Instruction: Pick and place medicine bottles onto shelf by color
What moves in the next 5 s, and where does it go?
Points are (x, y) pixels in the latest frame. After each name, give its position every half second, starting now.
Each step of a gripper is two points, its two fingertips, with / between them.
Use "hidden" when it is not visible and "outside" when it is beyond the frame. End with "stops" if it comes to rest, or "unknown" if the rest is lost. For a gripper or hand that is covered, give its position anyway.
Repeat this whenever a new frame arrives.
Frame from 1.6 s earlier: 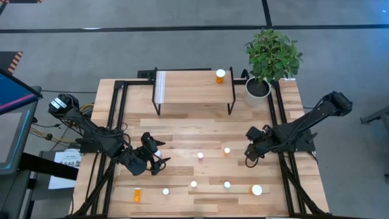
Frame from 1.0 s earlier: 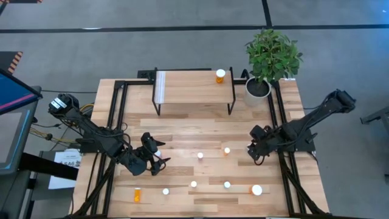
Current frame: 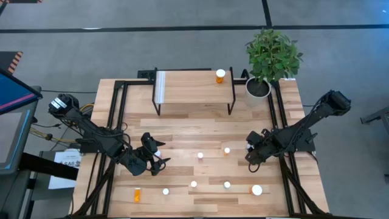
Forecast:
gray-green bottle with white cap: (248, 148) (241, 132) (234, 116) (227, 100) hidden hidden hidden hidden hidden hidden hidden
robot's right gripper: (248, 149)/(252, 144) (246, 149)/(249, 146) (232, 134)/(235, 130) (225, 102)/(229, 99) (219, 94)/(223, 90) (219, 91)/(223, 88) (219, 87)/(223, 83) (219, 86)/(223, 83) (219, 88)/(223, 84) (218, 89)/(223, 84) (218, 86)/(225, 81)

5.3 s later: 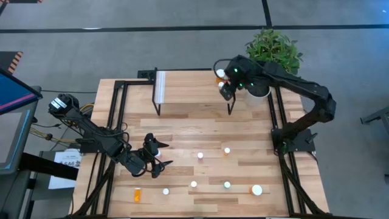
robot's right gripper: (222, 89)/(228, 83) (225, 133)/(228, 124) (218, 169)/(220, 159) (214, 166)/(216, 156) (209, 166)/(211, 156) (201, 161)/(204, 153) (199, 161)/(202, 153) (199, 163)/(202, 154) (198, 164)/(201, 155) (198, 163)/(201, 155) (200, 159)/(204, 151)

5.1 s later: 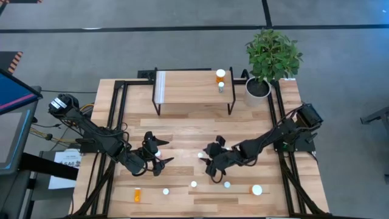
pink bottle with white cap: (200, 156) (200, 156) (200, 156) (199, 156) (196, 157) (195, 158) (194, 162) (193, 165) (193, 165) (193, 164) hidden
robot's left gripper: (170, 143)/(174, 157) (170, 143)/(174, 158) (170, 143)/(174, 158) (170, 143)/(174, 158) (170, 143)/(174, 158) (170, 143)/(174, 158) (170, 143)/(174, 158) (181, 153)/(184, 167) (191, 157)/(196, 169) (186, 155)/(193, 166) (188, 158)/(191, 163)
robot's right gripper: (200, 159)/(204, 151) (201, 159)/(204, 151) (197, 164)/(200, 155) (198, 160)/(201, 152) (197, 159)/(200, 151) (194, 161)/(196, 152) (193, 161)/(196, 153) (202, 158)/(205, 149) (214, 159)/(218, 149) stops

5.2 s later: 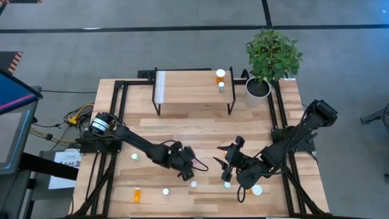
pink bottle with white cap: hidden (192, 153) (190, 165) (190, 166) (189, 166) (189, 166) (189, 166) (191, 164) (201, 153) (214, 115) (218, 105)
robot's left gripper: (191, 159)/(192, 163) (190, 152)/(191, 155) (189, 164)/(189, 168) (188, 165)/(187, 169) (188, 165)/(187, 169) (188, 165)/(187, 169) (188, 165)/(187, 169) (188, 157)/(187, 168) (174, 148)/(176, 161) stops
robot's right gripper: (213, 157)/(218, 148) (214, 160)/(218, 150) (207, 171)/(209, 159) (197, 174)/(198, 161) (192, 174)/(192, 161) (190, 171)/(191, 161) (191, 170)/(191, 163) (191, 169)/(191, 162) (201, 155)/(203, 148) (215, 112)/(219, 108) (217, 102)/(221, 98)

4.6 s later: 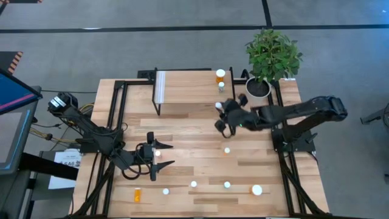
pink bottle with white cap: (217, 108) (218, 104) (219, 101) (221, 97) stops
robot's right gripper: (216, 108)/(220, 104) (218, 103)/(222, 99) (221, 98)/(225, 94) (219, 97)/(223, 94) (219, 97)/(223, 94) (217, 97)/(223, 92) (217, 97)/(223, 91) (224, 97)/(231, 90) (229, 124)/(234, 116) (224, 161)/(226, 151) (224, 170)/(224, 158)

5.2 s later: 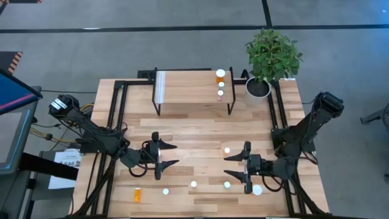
robot's left gripper: (177, 148)/(179, 160) (168, 153)/(169, 165) (146, 153)/(150, 163) (130, 150)/(137, 159) (129, 153)/(135, 162) (132, 151)/(138, 160) (134, 152)/(138, 158) (136, 154)/(138, 158) (149, 142)/(151, 146) (162, 109)/(164, 113) (183, 84)/(185, 88)

